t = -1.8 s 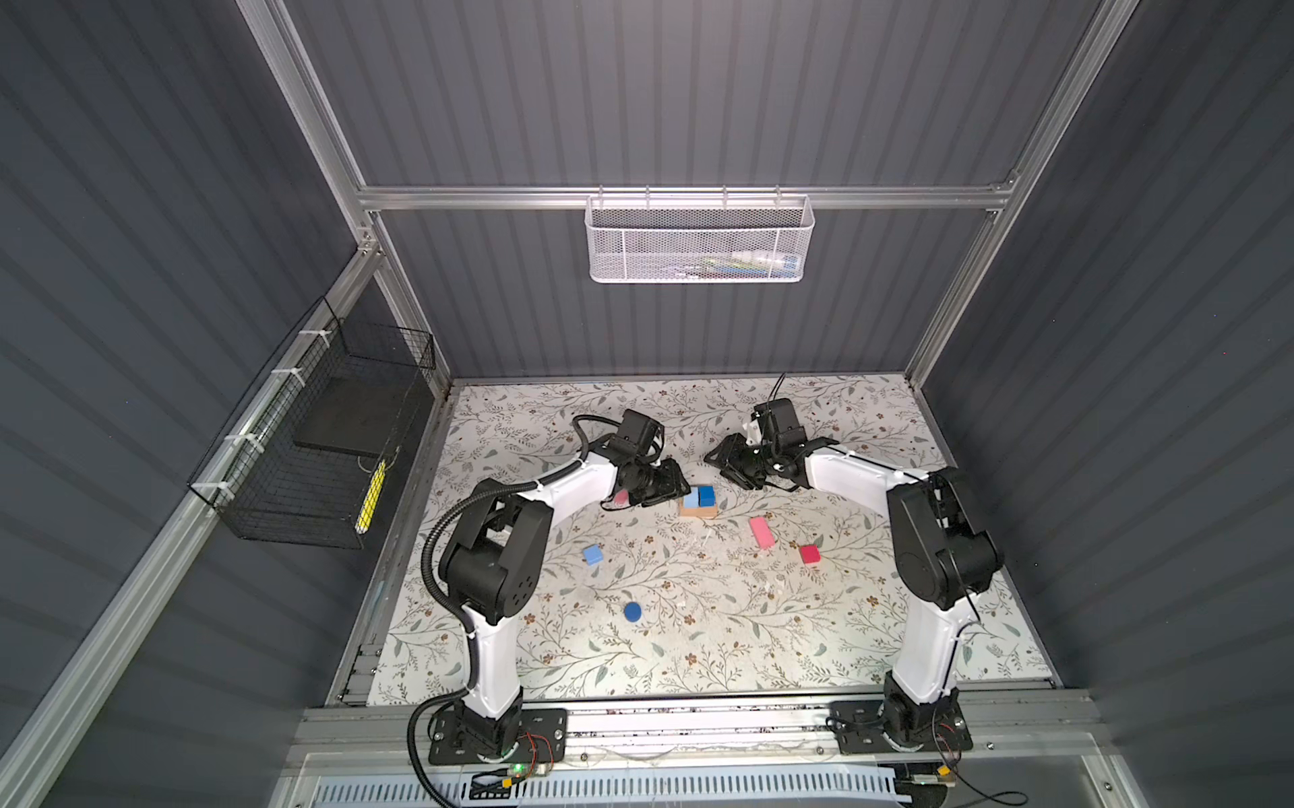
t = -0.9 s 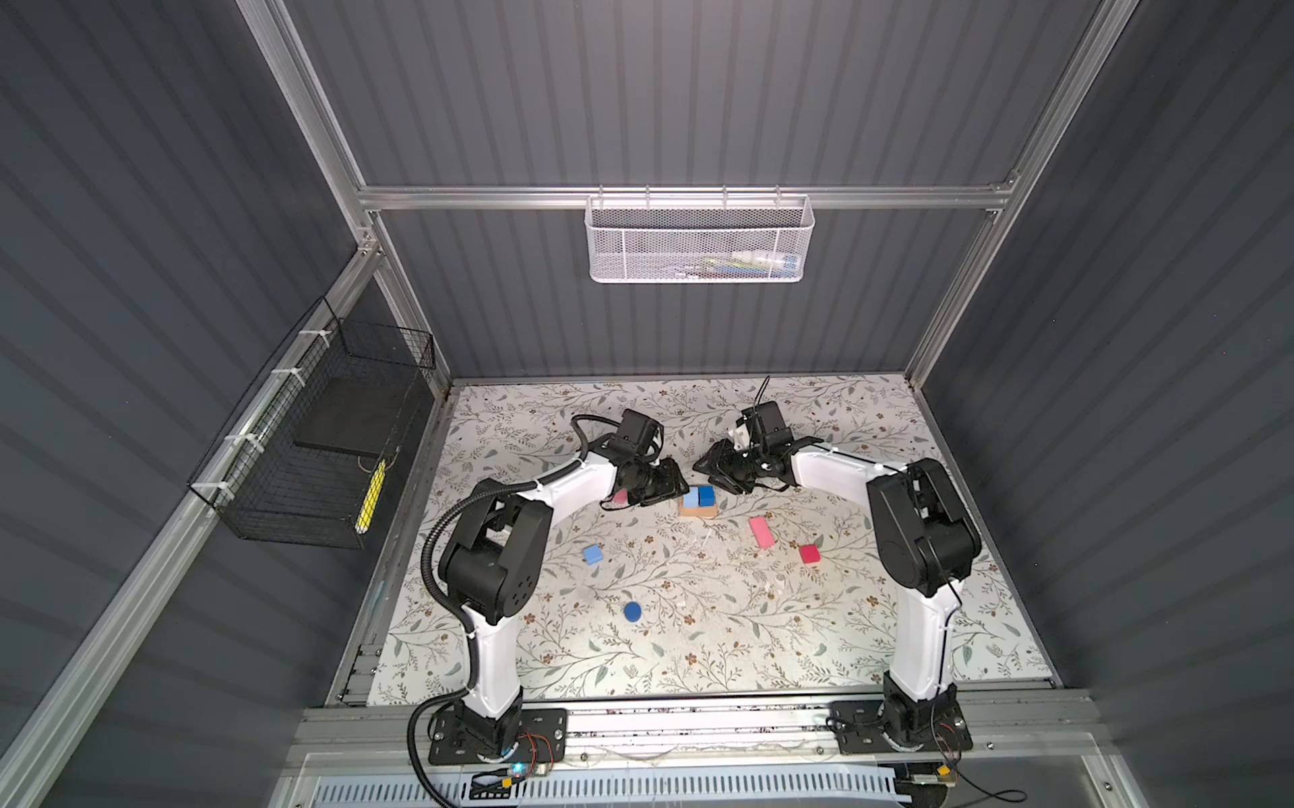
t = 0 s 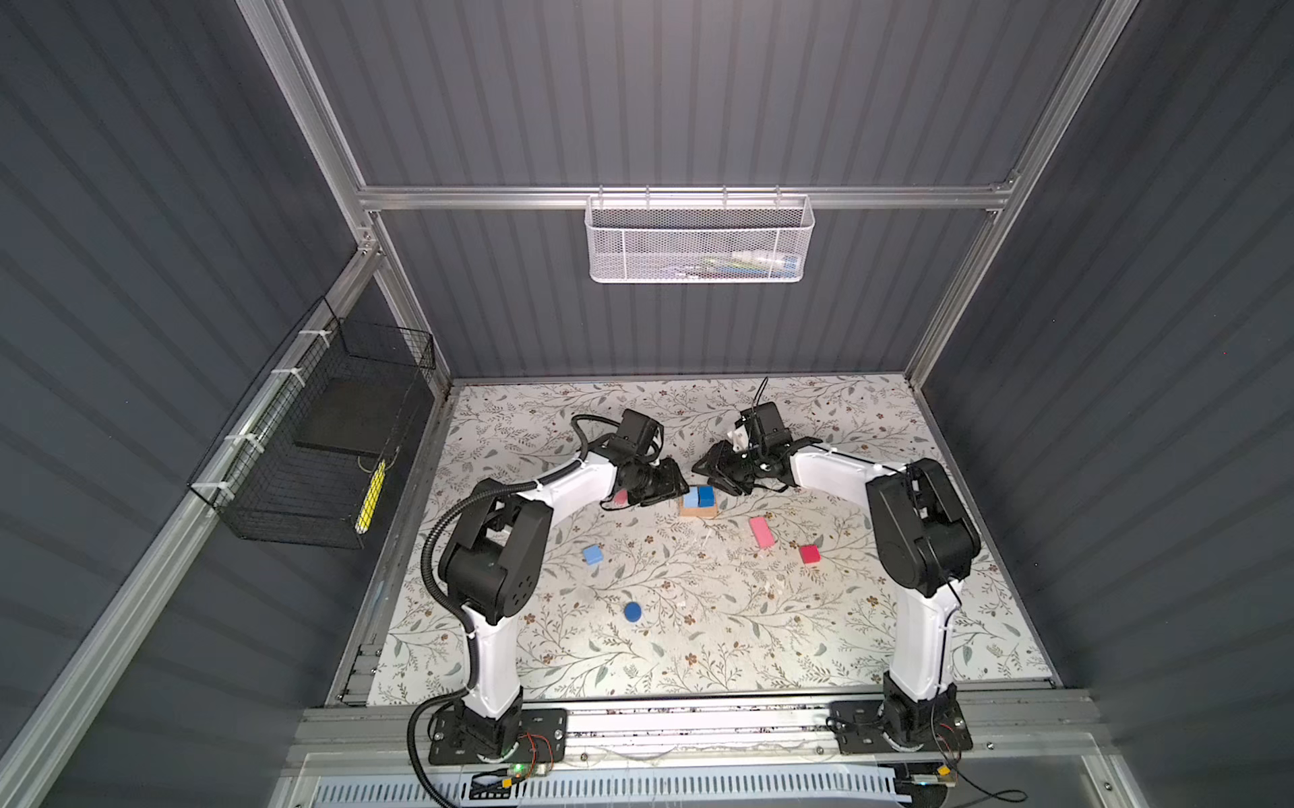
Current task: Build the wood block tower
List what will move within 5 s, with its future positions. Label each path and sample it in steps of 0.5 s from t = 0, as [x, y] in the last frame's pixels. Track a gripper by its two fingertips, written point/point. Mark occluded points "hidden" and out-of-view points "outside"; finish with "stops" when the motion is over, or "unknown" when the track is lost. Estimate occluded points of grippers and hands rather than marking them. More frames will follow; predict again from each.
right gripper: [692, 469]/[708, 481] [692, 469]/[710, 483] [696, 461]/[716, 481] [707, 463]/[729, 484] stops

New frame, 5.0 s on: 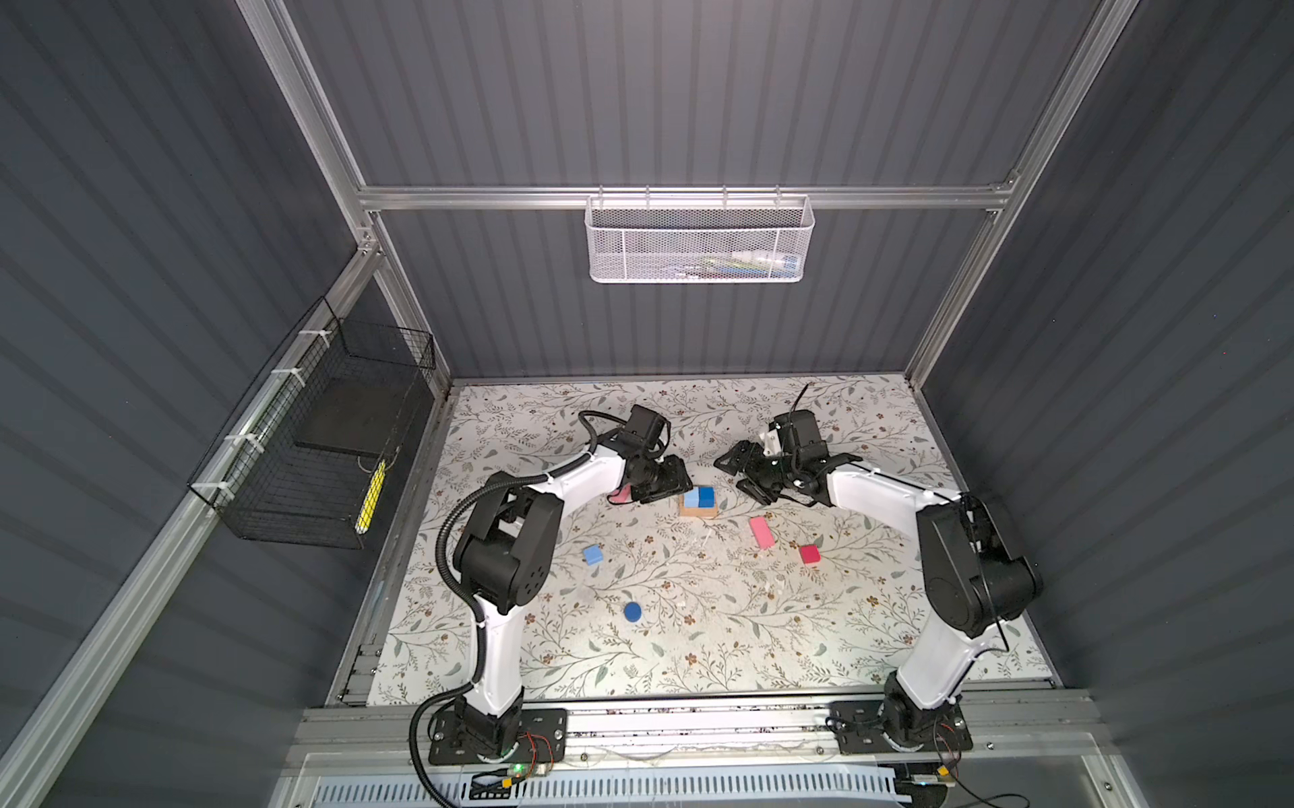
left gripper: [687, 491]/[693, 485] [659, 471]/[663, 465] [625, 487]/[661, 466] [606, 494]/[659, 460] [609, 492]/[658, 451] [609, 503]/[654, 461] [612, 504]/[650, 465] [614, 501]/[644, 468] [615, 501]/[641, 470] [613, 500]/[645, 476] [611, 498]/[650, 483]
right gripper: [716, 463]/[736, 485] [730, 434]/[754, 463] [754, 432]/[779, 465] [779, 427]/[805, 465] [798, 421]/[823, 461] [805, 418]/[830, 460] stops

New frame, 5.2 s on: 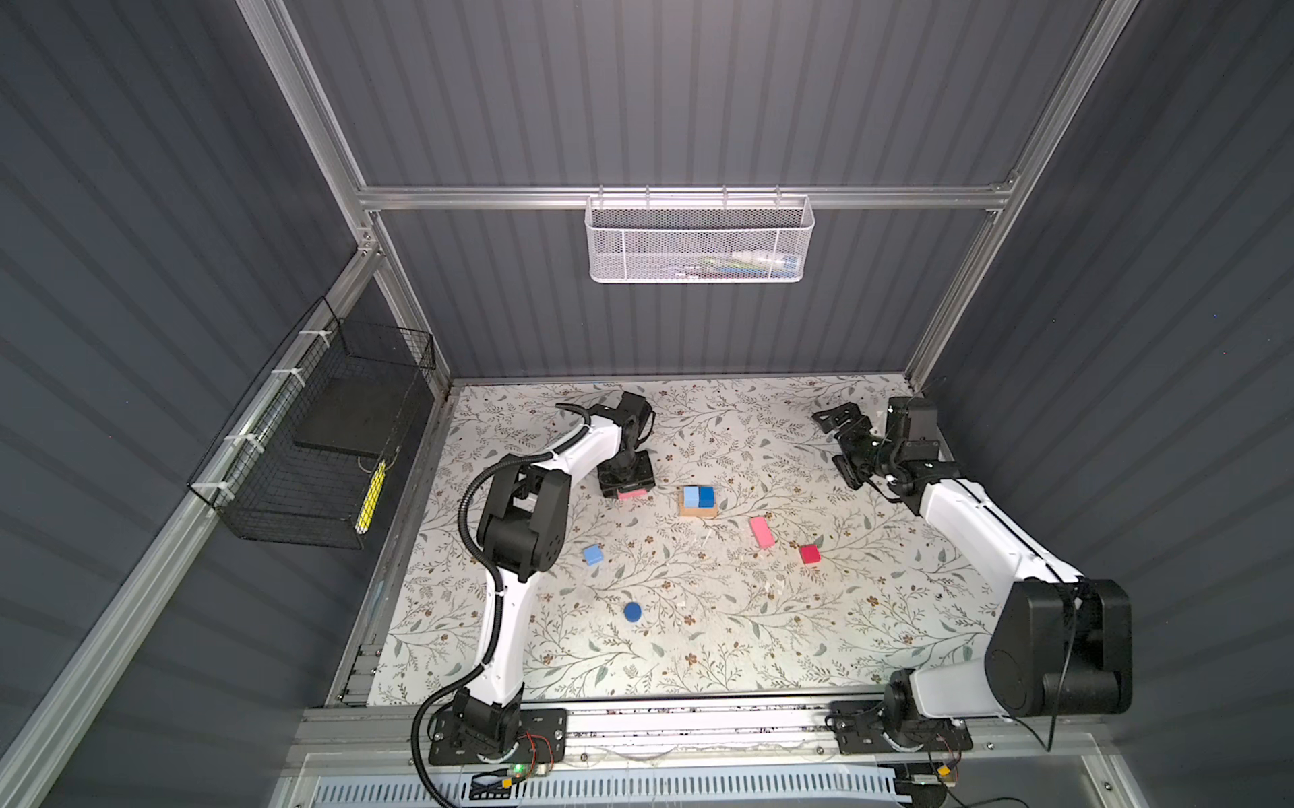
pink rectangular block: [633, 493] [633, 493] [631, 493] [638, 481] [656, 478] [681, 481] [698, 487] stops
left gripper: [611, 495]/[653, 485] [609, 493]/[655, 489] [609, 493]/[651, 489] [616, 480]/[660, 479] [634, 477]/[678, 476] [658, 481]/[703, 479] [675, 487]/[722, 485] stops

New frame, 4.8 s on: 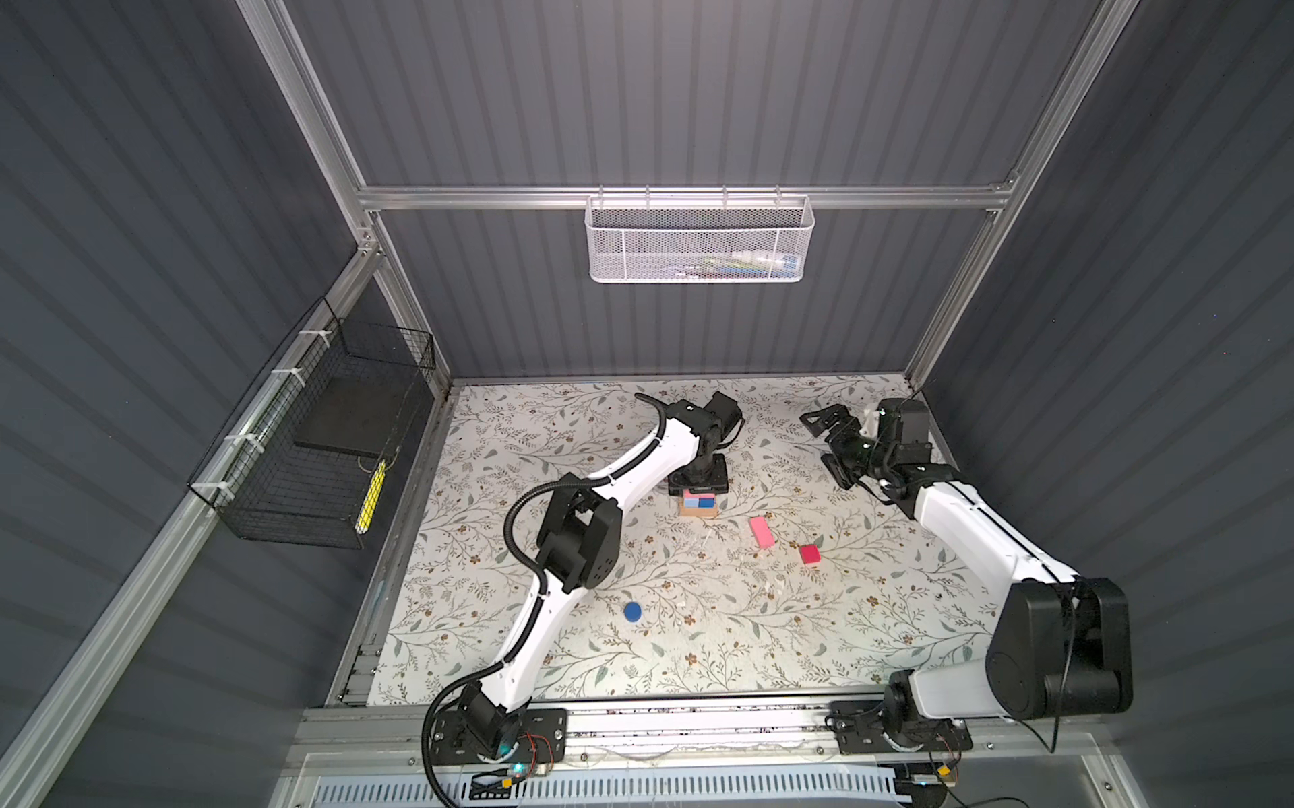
left gripper: [675, 491]/[724, 489] [669, 493]/[730, 489] [671, 493]/[730, 489] [673, 493]/[729, 489] [673, 493]/[728, 489] [673, 493]/[728, 489] [674, 492]/[727, 488] [675, 491]/[728, 487] [668, 486]/[732, 481] [663, 475]/[735, 468] [634, 469]/[703, 462]

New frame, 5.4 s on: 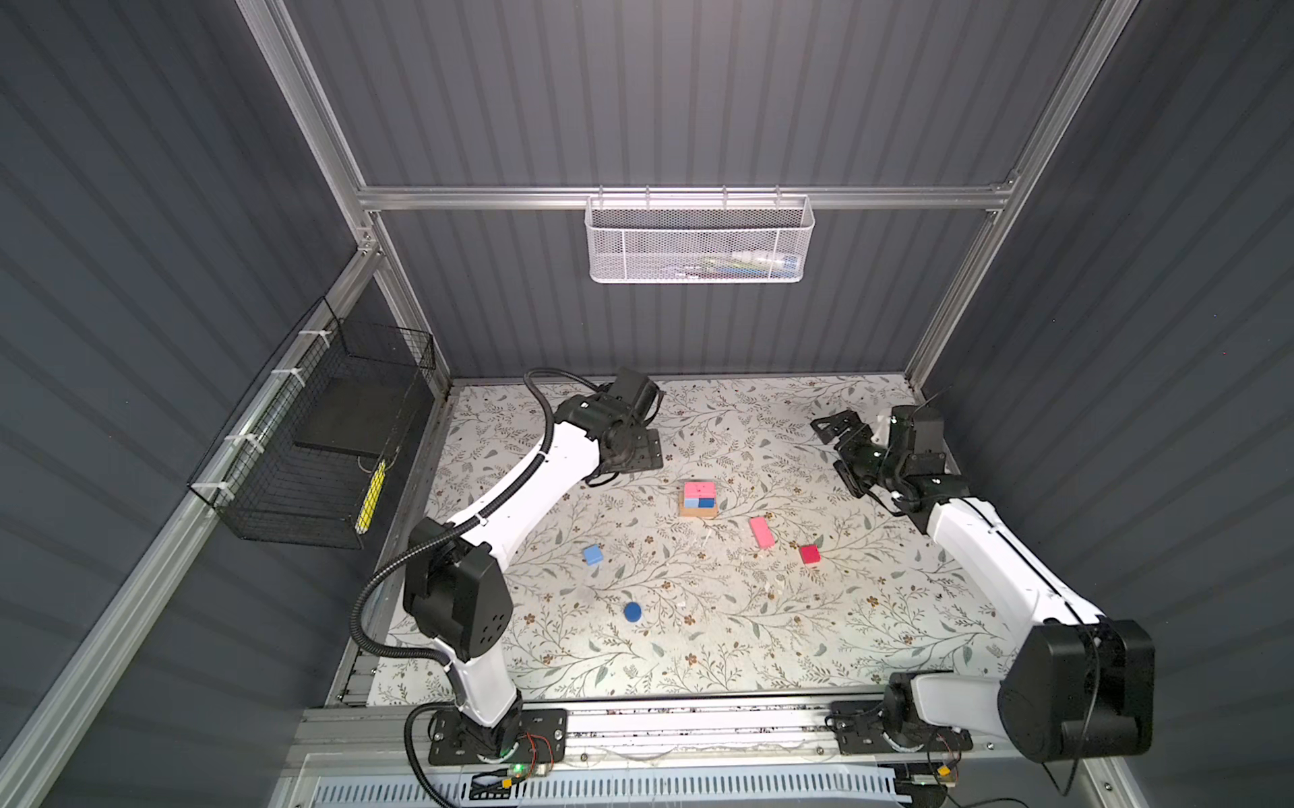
left gripper: [594, 473]/[659, 467] [575, 523]/[640, 519] [556, 553]/[627, 547] [561, 557]/[622, 547] [567, 560]/[617, 546] [570, 562]/[615, 545] [570, 562]/[615, 545] [571, 562]/[613, 547] [574, 552]/[614, 538] [594, 503]/[638, 493] [638, 479]/[681, 475]

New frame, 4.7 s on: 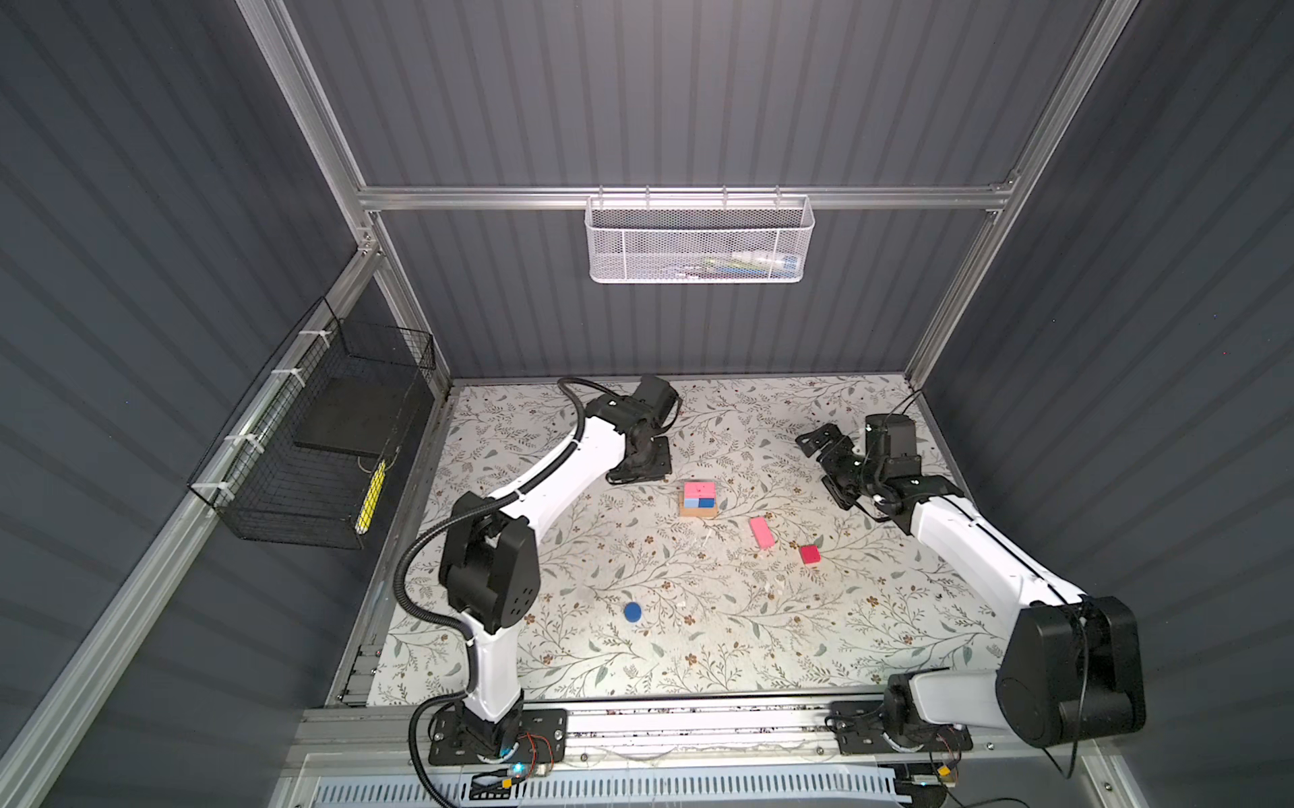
left gripper: [619, 481]/[663, 475] [651, 477]/[693, 475] [670, 483]/[711, 481] stops

